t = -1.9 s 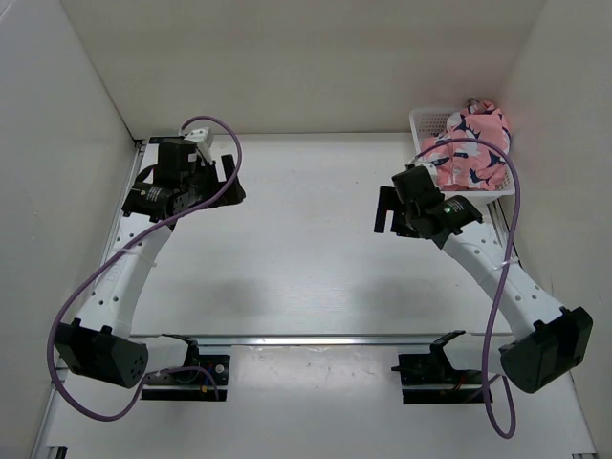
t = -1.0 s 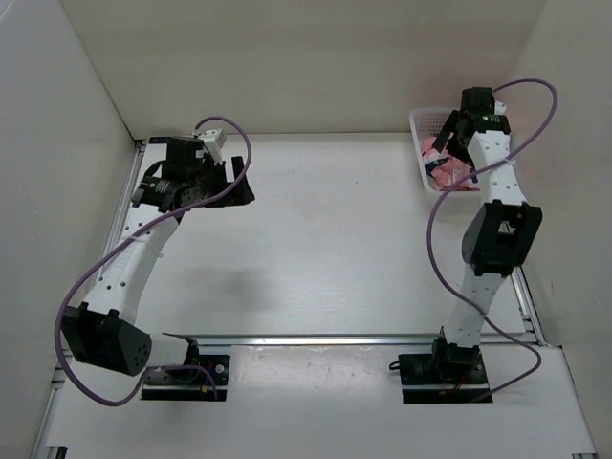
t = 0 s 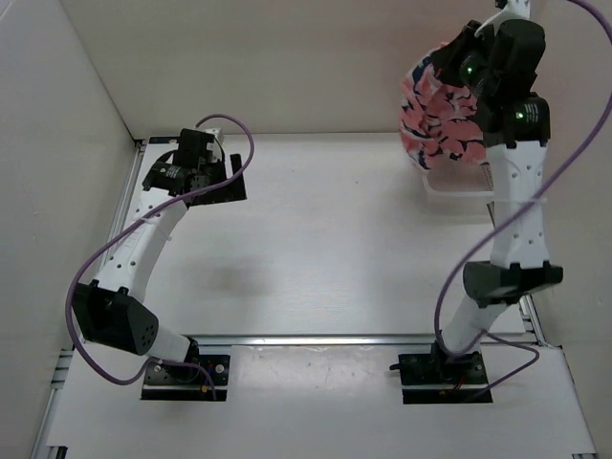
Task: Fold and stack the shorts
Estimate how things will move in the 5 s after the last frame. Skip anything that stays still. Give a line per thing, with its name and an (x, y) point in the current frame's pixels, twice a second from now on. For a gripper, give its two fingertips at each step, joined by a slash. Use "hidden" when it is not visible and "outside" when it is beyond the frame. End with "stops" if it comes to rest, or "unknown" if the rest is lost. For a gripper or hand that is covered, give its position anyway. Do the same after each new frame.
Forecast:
pink shark-print shorts: (446, 110) (374, 185) (360, 219) (358, 217) (341, 189) (308, 229) (296, 251) (296, 251) (298, 251) (304, 251) (305, 252)
robot's left gripper: (211, 199)/(243, 195) (174, 197)/(207, 184) (267, 230)/(296, 227) (308, 217)/(330, 213) (292, 181)/(292, 181) (290, 133)/(313, 133) (265, 203)/(282, 197) (229, 300)/(256, 284) (239, 312)/(248, 306) (241, 280)/(243, 278) (224, 326)/(249, 306)
robot's right gripper: (435, 54)/(435, 54) (362, 146)/(381, 148) (375, 205)/(404, 214) (356, 220)/(375, 226) (325, 162)/(325, 162) (370, 130)/(375, 131) (384, 211)/(400, 218) (371, 276)/(389, 289) (368, 273)/(369, 273) (380, 248)/(380, 248) (384, 253)/(384, 253)

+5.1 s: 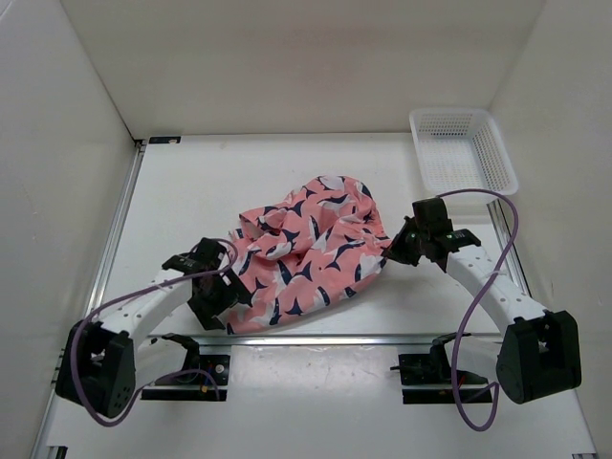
pink shark-print shorts: (305, 252) (315, 241) (308, 232) (309, 234) (309, 234) (310, 233) (311, 216) (284, 140) (298, 199) (304, 222) (304, 222)
robot's left gripper: (225, 326)/(249, 305) (238, 280)/(238, 280) (222, 209)/(227, 205) (209, 229)/(225, 218) (223, 263)/(240, 252) (237, 250)/(237, 250) (225, 203)/(225, 203) (163, 124)/(163, 124) (206, 253)/(206, 253) (202, 242)/(202, 242) (202, 243)/(202, 243)
robot's right gripper: (384, 253)/(384, 253) (395, 250)/(395, 250) (386, 203)/(386, 203) (381, 196)/(402, 205) (386, 216)/(406, 229) (378, 209)/(386, 215) (378, 175)/(378, 175) (388, 114)/(388, 114) (391, 228)/(393, 230) (372, 238)/(390, 248) (368, 260)/(372, 263)

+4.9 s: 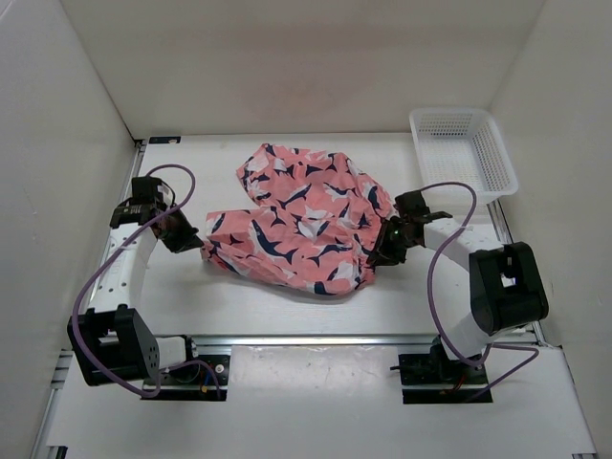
pink shark-print shorts: (304, 223) (299, 214) (298, 210) (299, 213) (298, 216) (298, 216) (296, 216) (295, 216) (295, 217) (297, 214) (305, 196)
robot's left gripper: (202, 243)/(202, 243) (200, 245)/(200, 245) (200, 251)/(200, 251) (193, 257)/(204, 249) (196, 265)/(208, 254) (196, 263)/(208, 252) (201, 292)/(216, 276) (213, 309)/(224, 292) (216, 299)/(223, 289) (225, 303)/(225, 303) (203, 212)/(203, 212)
robot's right gripper: (368, 260)/(372, 263) (368, 227)/(368, 227) (374, 221)/(374, 221) (377, 220)/(392, 226) (376, 261)/(389, 271) (364, 249)/(372, 258) (368, 251)/(368, 251) (369, 248)/(369, 248) (371, 247)/(371, 247) (373, 248)/(373, 248) (385, 206)/(385, 206)

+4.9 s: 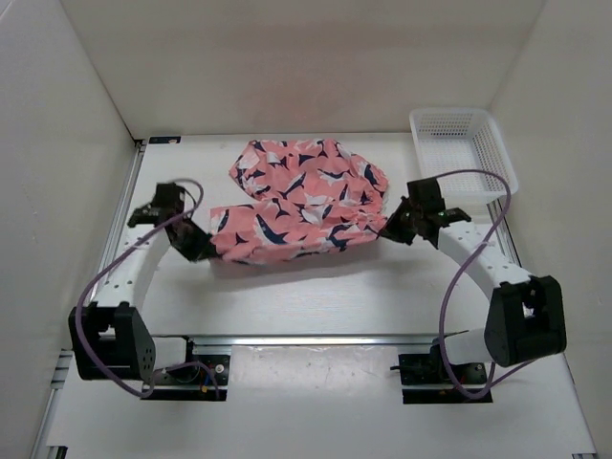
pink shark-print shorts: (303, 204) (311, 173) (278, 216) (283, 256) (284, 239) (285, 221) (304, 246) (320, 266) (323, 270) stops
robot's left gripper: (215, 254)/(215, 254) (154, 149)/(154, 149) (74, 150)/(74, 150) (175, 124)/(175, 124) (195, 143)/(195, 143) (195, 145)/(195, 145) (243, 248)/(243, 248) (265, 298)/(265, 298) (242, 313)/(273, 302) (245, 319)/(264, 311) (254, 316)/(254, 316)
robot's right gripper: (381, 232)/(381, 232) (407, 148)/(407, 148) (457, 152)/(457, 152) (384, 163)/(384, 163) (352, 172)/(352, 172) (356, 167)/(356, 167) (390, 200)/(390, 200) (410, 246)/(410, 246) (400, 260)/(426, 274) (407, 263)/(416, 269) (412, 263)/(412, 263)

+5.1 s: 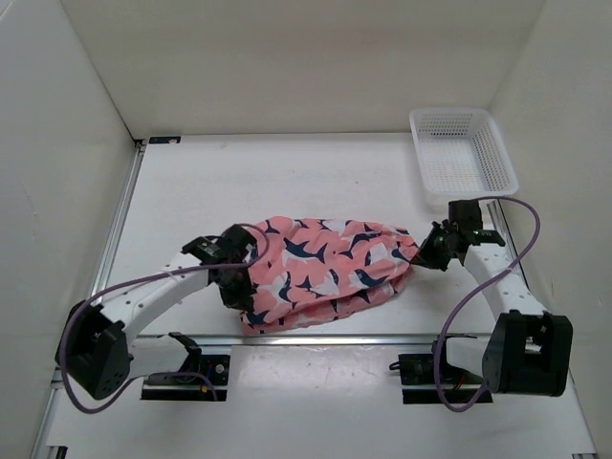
pink shark-print shorts: (323, 273) (320, 273) (317, 274) (313, 274) (325, 269) (328, 261) (314, 264) (310, 266) (309, 266) (309, 266) (303, 256)
robot's left gripper: (252, 309)/(252, 309) (242, 305)/(242, 305) (230, 289)/(257, 277) (221, 281)/(239, 270) (231, 276)/(231, 276) (255, 274)/(255, 274) (261, 269)/(261, 269) (260, 269)/(260, 269) (235, 239)/(239, 237) (287, 242)/(287, 242) (280, 249)/(280, 249)
robot's right gripper: (412, 260)/(412, 260) (412, 263)/(412, 263) (400, 270)/(423, 288) (394, 274)/(408, 287) (412, 268)/(412, 268) (412, 232)/(413, 232) (331, 228)/(331, 228) (293, 263)/(294, 263) (305, 247)/(306, 246) (332, 256)/(332, 256) (330, 263)/(330, 263)

